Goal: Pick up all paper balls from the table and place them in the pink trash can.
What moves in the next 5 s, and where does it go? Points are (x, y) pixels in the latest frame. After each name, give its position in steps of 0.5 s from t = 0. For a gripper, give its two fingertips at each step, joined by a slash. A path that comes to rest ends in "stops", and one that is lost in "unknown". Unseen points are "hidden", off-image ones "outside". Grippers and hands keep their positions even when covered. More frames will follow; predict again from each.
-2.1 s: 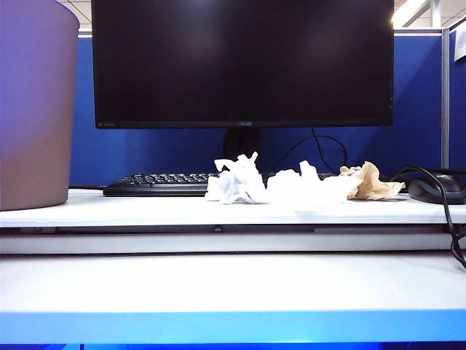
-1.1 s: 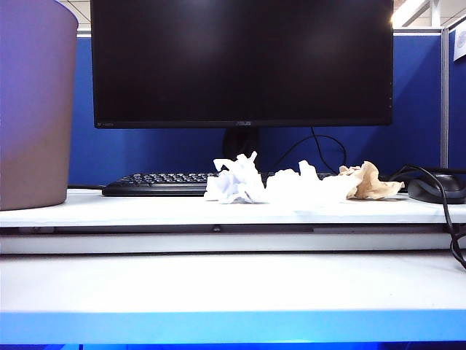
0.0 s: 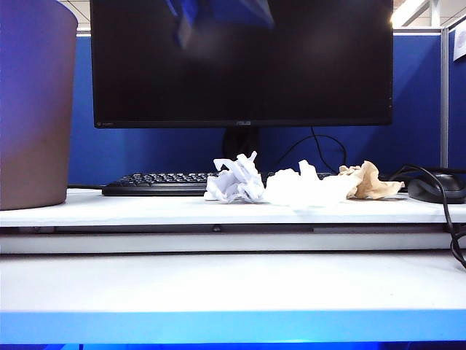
small white crumpled paper ball: (234, 184) (231, 184) (225, 184) (226, 183) (229, 181) (229, 181) (228, 181) (225, 150) hidden hidden hidden
robot's left gripper: (270, 21)/(272, 18) (231, 166)/(275, 158) (212, 163)/(245, 165) (220, 174)/(223, 175) (212, 84)/(219, 84) (204, 159)/(248, 166) (213, 186)/(258, 192) (229, 176)/(233, 176) outside outside outside
robot's right gripper: outside outside outside outside outside outside outside outside outside outside (458, 22)/(458, 22)

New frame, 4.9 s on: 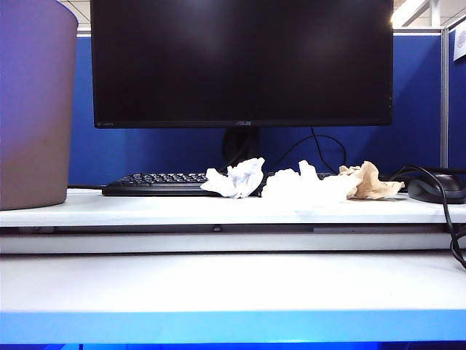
white crumpled paper ball: (235, 179) (235, 179) (235, 179) (235, 179) (235, 179) (234, 178) (230, 177) (237, 96) hidden hidden hidden
robot's left gripper: outside outside outside (193, 101)/(221, 86) (207, 156)/(245, 142) (206, 180)/(243, 171) (226, 184)/(229, 183) (239, 111)/(242, 109) outside outside outside
robot's right gripper: outside (448, 10)/(448, 10) (455, 13)/(455, 13) outside outside outside outside outside outside stops

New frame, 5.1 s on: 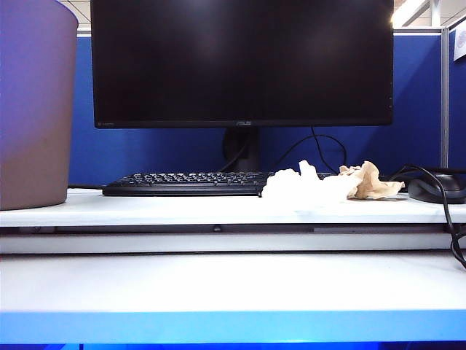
large white crumpled tissue: (312, 188) (312, 188) (312, 188) (312, 188) (312, 189) (313, 190) (290, 114) (264, 9) hidden hidden hidden
robot's left gripper: outside outside (265, 57)/(298, 9) (283, 153)/(327, 138) (287, 166)/(331, 162) (289, 199)/(316, 200) (287, 137)/(290, 137) outside outside outside (13, 5)/(16, 7)

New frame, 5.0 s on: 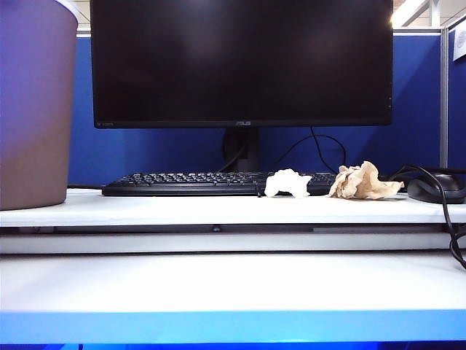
small white crumpled tissue: (288, 183) (288, 183) (288, 183) (288, 183) (288, 183) (289, 183) (292, 183) (298, 185) (313, 171) (313, 92) (301, 6)
robot's left gripper: (12, 8)/(15, 9) outside/(21, 24) outside/(33, 2) outside (263, 131)/(303, 121) (268, 175)/(308, 169) (280, 170)/(300, 167) (282, 187)/(311, 183) (305, 190)/(308, 189) (313, 93)/(316, 92) outside

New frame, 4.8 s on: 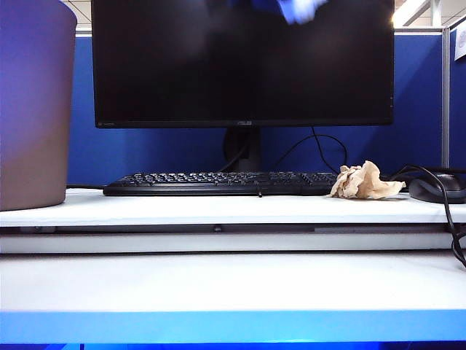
brown crumpled paper ball: (365, 182) (365, 182) (365, 182) (365, 182) (365, 182) (365, 182) (365, 182) (365, 182) (365, 182) (367, 178) (346, 91)
robot's left gripper: outside outside outside outside outside outside (301, 13)/outside (347, 134)/(388, 118) (343, 159)/(385, 152) (354, 181)/(357, 180) (340, 94)/(343, 93)

